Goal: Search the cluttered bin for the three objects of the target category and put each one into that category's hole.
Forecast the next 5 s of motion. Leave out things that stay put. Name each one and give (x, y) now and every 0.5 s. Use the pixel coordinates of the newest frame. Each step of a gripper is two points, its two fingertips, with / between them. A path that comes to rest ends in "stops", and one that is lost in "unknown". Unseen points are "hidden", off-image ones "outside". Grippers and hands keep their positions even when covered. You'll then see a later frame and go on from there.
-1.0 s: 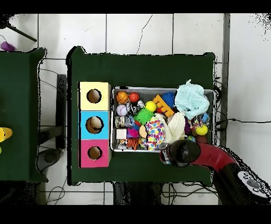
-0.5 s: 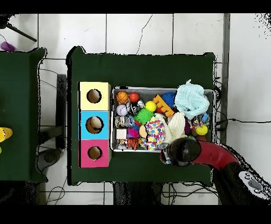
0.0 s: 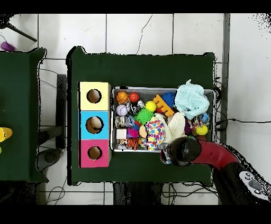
gripper: (169, 154)/(169, 154) (171, 151)/(171, 151) (176, 145)/(176, 145) (179, 144)/(179, 144) (177, 143)/(177, 143) (170, 148)/(170, 148) (170, 147)/(170, 147) (170, 147)/(170, 147) (171, 147)/(171, 147) (176, 145)/(176, 145) (171, 148)/(171, 148)

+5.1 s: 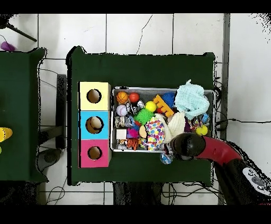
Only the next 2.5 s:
gripper: (171, 148)/(171, 148) (171, 145)/(171, 145) (169, 147)/(169, 147) (157, 150)/(157, 150) (167, 157)/(167, 157) (194, 169)/(194, 169)

